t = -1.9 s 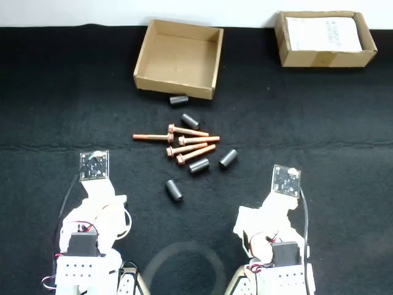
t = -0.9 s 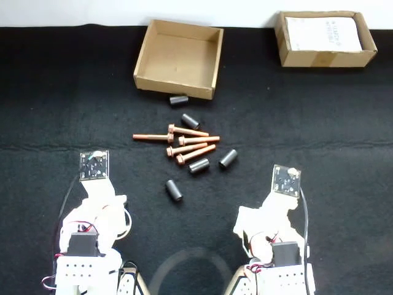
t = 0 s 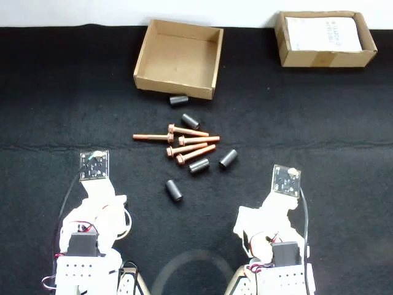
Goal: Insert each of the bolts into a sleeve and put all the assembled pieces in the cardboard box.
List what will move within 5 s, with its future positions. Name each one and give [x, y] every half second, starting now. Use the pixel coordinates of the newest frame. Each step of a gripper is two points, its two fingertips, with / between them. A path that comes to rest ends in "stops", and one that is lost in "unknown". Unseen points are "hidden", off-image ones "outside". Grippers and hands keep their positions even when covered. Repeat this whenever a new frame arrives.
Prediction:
left gripper: [98, 200]/[104, 200] [98, 200]/[104, 200] [99, 200]/[106, 201] [101, 200]/[108, 201] [104, 210]/[112, 211] [106, 206]/[113, 208] [107, 200]/[114, 202] [107, 195]/[115, 196] [107, 195]/[115, 196] [107, 195]/[115, 196] [107, 199]/[114, 200]
right gripper: [260, 209]/[266, 210] [260, 209]/[266, 210] [260, 209]/[266, 210] [260, 209]/[266, 210] [260, 209]/[266, 210] [260, 209]/[266, 210] [260, 209]/[266, 210] [258, 204]/[264, 205] [247, 169]/[252, 168] [252, 161]/[261, 162] [246, 157]/[258, 157]

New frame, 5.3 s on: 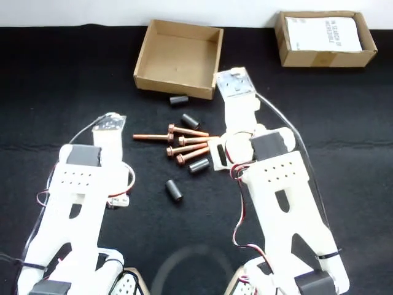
left gripper: [106, 206]/[114, 207] [109, 200]/[116, 201] [109, 199]/[116, 200] [109, 200]/[117, 201] [110, 198]/[117, 198] [111, 194]/[118, 195] [118, 181]/[124, 184] [125, 167]/[131, 174] [133, 154]/[137, 163] [141, 142]/[145, 156] [150, 130]/[154, 146]
right gripper: [232, 159]/[247, 156] [227, 162]/[244, 162] [223, 157]/[238, 160] [225, 157]/[236, 159] [256, 138]/[268, 139] [294, 114]/[308, 115] [308, 145]/[322, 147] [323, 176]/[337, 180] [338, 207]/[352, 212] [339, 205]/[352, 210] [339, 203]/[352, 208]

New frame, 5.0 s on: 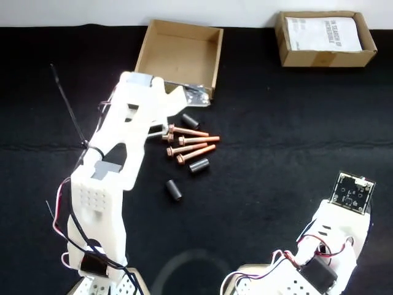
black sleeve: hidden hidden hidden [320, 165] [278, 167] [207, 170] [213, 166] [218, 162] stops
copper bolt: [154, 137] hidden [146, 143] hidden hidden [153, 119] [180, 113] [208, 106] [213, 108] [212, 113] [215, 117]
left gripper: [150, 130]/[154, 146] [157, 136]/[159, 147] [158, 138]/[160, 145] [178, 70]/[184, 73] [175, 60]/[185, 62] [146, 117]/[158, 122] [174, 109]/[186, 115] [201, 101]/[214, 109] [206, 104]/[219, 111] [205, 109]/[219, 116] [208, 113]/[222, 119]
right gripper: [339, 203]/[352, 208] [339, 203]/[352, 208] [336, 200]/[350, 205] [320, 175]/[335, 181] [269, 164]/[285, 166] [198, 170]/[214, 167] [203, 166]/[220, 163] [209, 162]/[225, 159] stops

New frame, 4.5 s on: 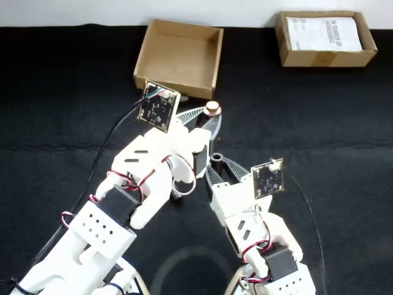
black sleeve: [217, 162] [217, 162] [217, 162] [217, 162] hidden hidden [222, 145] [233, 122] hidden hidden hidden
copper bolt: [212, 113] [215, 117] [218, 121] [220, 133] [222, 151] [220, 157] [222, 140] [229, 106] [215, 79] [207, 62] hidden
left gripper: [205, 109]/[219, 116] [208, 113]/[222, 119] [212, 116]/[225, 123] [214, 129]/[227, 136] [215, 147]/[231, 157] [209, 156]/[234, 171] [179, 170]/[200, 183] [135, 185]/[139, 188] [103, 170]/[108, 171] [79, 159]/[84, 159] [70, 160]/[75, 160]
right gripper: [209, 163]/[224, 159] [209, 163]/[224, 159] [209, 163]/[224, 159] [210, 163]/[226, 159] [214, 161]/[230, 158] [212, 159]/[228, 156] [213, 142]/[230, 140] [219, 107]/[236, 107] [210, 82]/[222, 78] [200, 66]/[209, 59] [193, 68]/[201, 61]

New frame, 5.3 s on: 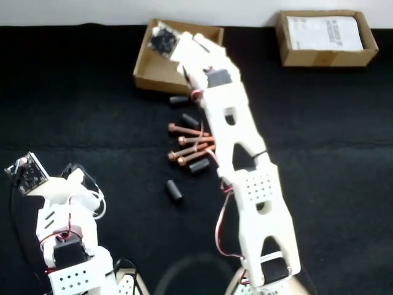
right gripper: [192, 73]/[200, 65] [191, 82]/[198, 74] [188, 83]/[196, 75] [184, 94]/[195, 84] [184, 113]/[195, 100] [191, 140]/[197, 126] [199, 168]/[199, 151] [199, 174]/[199, 157] [195, 169]/[195, 156] [191, 155]/[192, 146] [198, 121]/[204, 112]

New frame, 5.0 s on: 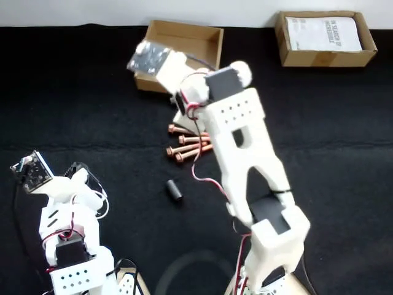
black sleeve: hidden [209, 122] [246, 160] [271, 176] [287, 176] hidden hidden hidden hidden hidden hidden
black sleeve: hidden [190, 121] [190, 121] hidden hidden hidden hidden [201, 100] stops
copper bolt: [188, 131] [188, 131] [188, 131] [188, 131] [188, 131] hidden hidden [199, 113] stops
copper bolt: [199, 140] [199, 140] [199, 140] [199, 140] [199, 140] [199, 140] [199, 138] [202, 128] [203, 125] stops
copper bolt: [186, 148] [186, 148] [186, 148] [186, 148] [186, 148] [186, 148] hidden [189, 125] stops
copper bolt: [195, 152] [195, 152] [195, 152] [195, 152] [195, 152] [195, 152] [194, 150] [190, 138] [189, 133] stops
left gripper: [76, 163]/[80, 163] [72, 165]/[77, 165] [95, 153]/[101, 154] [124, 148]/[131, 148] [159, 148]/[167, 146] [173, 160]/[183, 158] [175, 164]/[184, 162] [163, 136]/[171, 132] [164, 110]/[172, 107] [168, 107]/[177, 103] [170, 116]/[180, 112]
right gripper: [198, 121]/[204, 112] [203, 127]/[216, 117] [239, 165]/[254, 156] [263, 179]/[279, 172] [279, 178]/[295, 174] [288, 174]/[304, 171] [288, 173]/[304, 170] [287, 174]/[303, 171] [286, 171]/[302, 168] stops

